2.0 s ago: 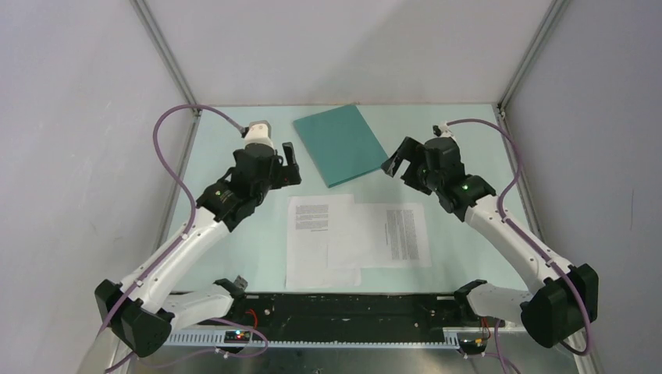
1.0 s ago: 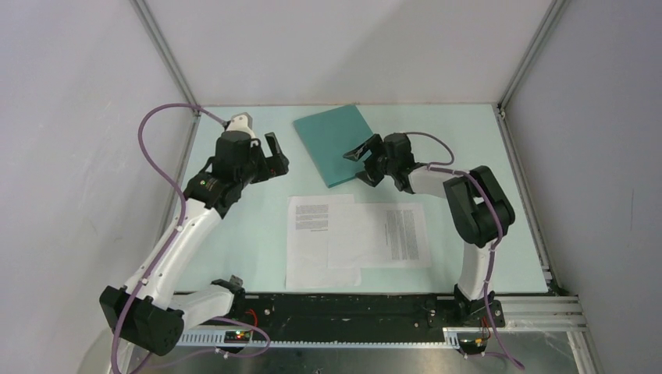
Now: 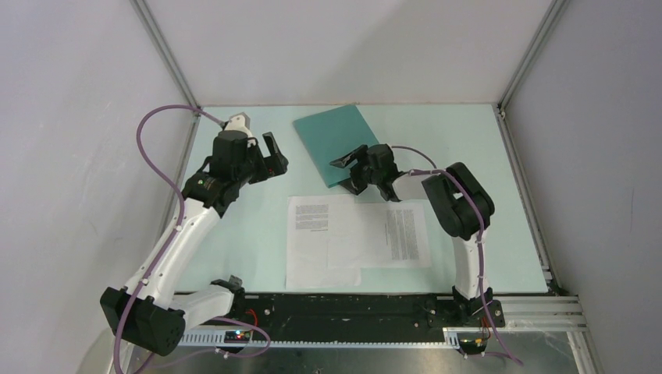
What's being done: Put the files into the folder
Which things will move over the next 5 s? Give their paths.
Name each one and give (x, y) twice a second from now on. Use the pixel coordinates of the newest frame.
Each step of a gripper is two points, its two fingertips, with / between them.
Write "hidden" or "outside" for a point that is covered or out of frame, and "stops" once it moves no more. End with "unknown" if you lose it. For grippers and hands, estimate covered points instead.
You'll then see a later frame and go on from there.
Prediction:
teal folder: (340, 146) (339, 145) (338, 142) (350, 144) (329, 149) (325, 148) (327, 155) (323, 161) (319, 167) stops
robot's left gripper: (257, 168)/(285, 160) (257, 169)/(285, 161) (256, 169)/(284, 160) (261, 144)/(284, 126) (279, 124)/(302, 107) (273, 131)/(287, 124) (258, 148)/(279, 141) (239, 166)/(264, 155) (298, 193)/(321, 190) (322, 212)/(342, 211) (333, 218)/(351, 218)
robot's right gripper: (331, 163)/(339, 181) (330, 162)/(336, 178) (334, 170)/(334, 170) (326, 163)/(326, 163) (321, 182)/(321, 182) (312, 184)/(322, 175) (309, 196)/(329, 181) (340, 184)/(363, 179) (368, 218)/(391, 223) (402, 242)/(422, 259) (423, 244)/(440, 267)

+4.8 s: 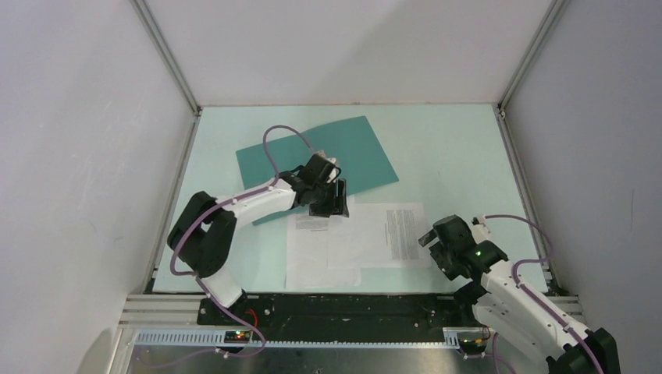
white printed sheet: (378, 236) (375, 234) (373, 232) (372, 230) (372, 228) (372, 226) (374, 222) (376, 219) (376, 212) (368, 192) (370, 158)
robot's left gripper: (330, 215)/(348, 214) (333, 223)/(350, 222) (333, 223)/(350, 222) (333, 223)/(350, 222) (333, 223)/(352, 221) (336, 176)/(359, 176) (351, 151)/(359, 163) (359, 169)/(356, 187) (366, 193)/(363, 202) (364, 191)/(364, 191) (369, 152)/(369, 152)
robot's right gripper: (422, 242)/(439, 265) (414, 236)/(427, 260) (404, 235)/(415, 257) (395, 223)/(405, 243) (399, 227)/(403, 234) (398, 207)/(398, 207) (389, 199)/(389, 199) (392, 208)/(392, 208) (395, 201)/(395, 201) (405, 177)/(425, 182) (412, 165)/(415, 177)

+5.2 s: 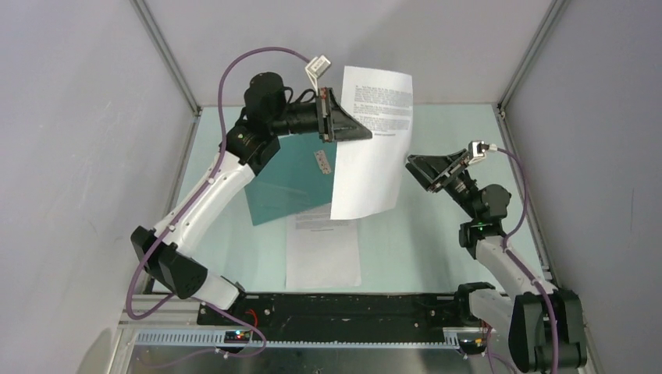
teal folder: (318, 168) (318, 168) (318, 168) (318, 168) (318, 168) (318, 168) (320, 170) (331, 185) (354, 207) (362, 219) (362, 219)
white printed sheet: (372, 143) (374, 139) (388, 140) (407, 170) (411, 177) (410, 175) (410, 173) (411, 169) (416, 172) (405, 177) (366, 191)
robot's left gripper: (371, 133)/(371, 133) (365, 125)/(365, 125) (352, 145)/(359, 137) (313, 163)/(325, 157) (313, 159)/(320, 155) (316, 162)/(319, 160) (322, 162)/(322, 162) (333, 175)/(333, 175) (363, 198)/(363, 198) (349, 203)/(374, 200) (281, 212)/(307, 202)
robot's right gripper: (410, 155)/(408, 162) (408, 143)/(399, 143) (403, 134)/(403, 134) (413, 164)/(413, 164) (413, 163)/(413, 163) (414, 163)/(414, 163) (414, 161)/(414, 161) (416, 157)/(416, 157) (423, 161)/(423, 161) (406, 161)/(406, 161) (371, 170)/(371, 170)

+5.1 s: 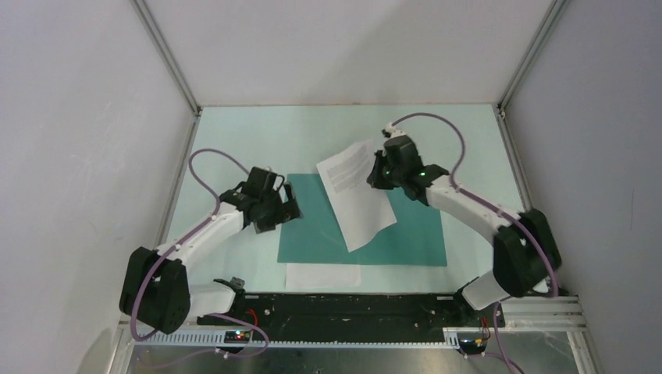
white printed sheet: (357, 194) (361, 205) (357, 207) (348, 209) (340, 211) (334, 213) (333, 213) (330, 214) (327, 214) stops
robot's left gripper: (276, 226)/(301, 215) (270, 240)/(288, 230) (271, 238)/(271, 238) (275, 236)/(275, 236) (278, 234)/(278, 234) stops
robot's right gripper: (369, 179)/(369, 179) (373, 193)/(373, 193) (369, 195)/(369, 195) (358, 196)/(358, 196) (351, 200)/(351, 200) (347, 204)/(347, 204) (350, 204)/(350, 204) (348, 204)/(348, 204) (346, 208)/(346, 208) (343, 207)/(343, 207) (339, 205)/(348, 207)

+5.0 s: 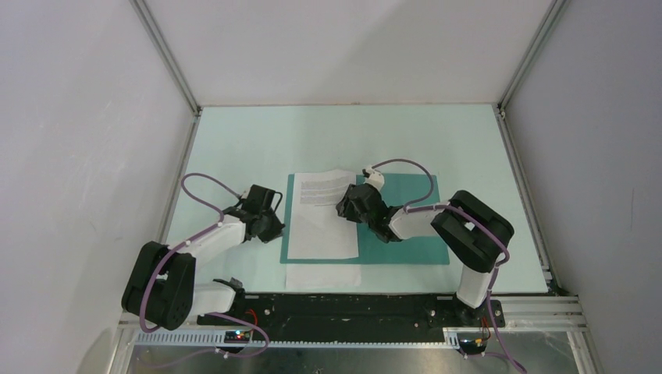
robot's left gripper: (282, 233)/(282, 233) (282, 233)/(282, 233) (282, 233)/(282, 233) (282, 233)/(282, 233) (283, 232)/(283, 232) (282, 232)/(282, 232) (284, 211)/(291, 208) (308, 208)/(315, 206) (319, 195)/(327, 192) (346, 191)/(348, 190) (349, 195)/(349, 195)
robot's right gripper: (338, 205)/(347, 207) (347, 206)/(351, 208) (349, 210)/(349, 210) (347, 210)/(347, 210) (346, 212)/(346, 212) (340, 210)/(347, 212) (360, 198)/(372, 201) (364, 213)/(371, 214) (362, 220)/(363, 219) (366, 208)/(376, 208) (371, 223)/(372, 223)

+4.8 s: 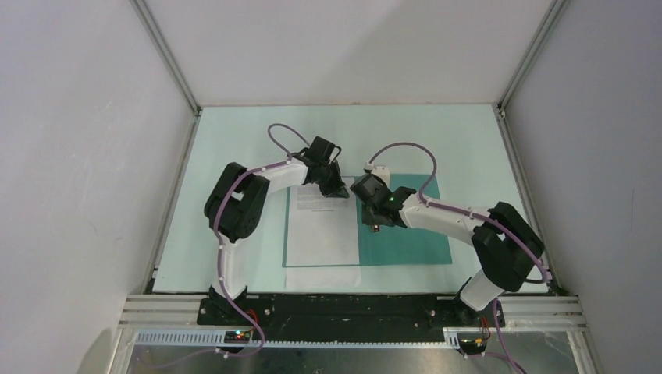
white printed sheet: (322, 220) (322, 220) (322, 220) (323, 221) (325, 222) (321, 225) (315, 231) stops
robot's left gripper: (348, 195)/(348, 195) (349, 195)/(349, 195) (364, 188)/(371, 185) (369, 196)/(373, 196) (370, 204)/(372, 204) (370, 204)/(370, 204) (359, 209)/(359, 209) stops
robot's right gripper: (367, 217)/(371, 217) (373, 226)/(374, 226) (374, 227)/(374, 227) (384, 222)/(384, 222) (387, 218)/(388, 218) (387, 220)/(388, 220) (366, 231)/(367, 230) stops

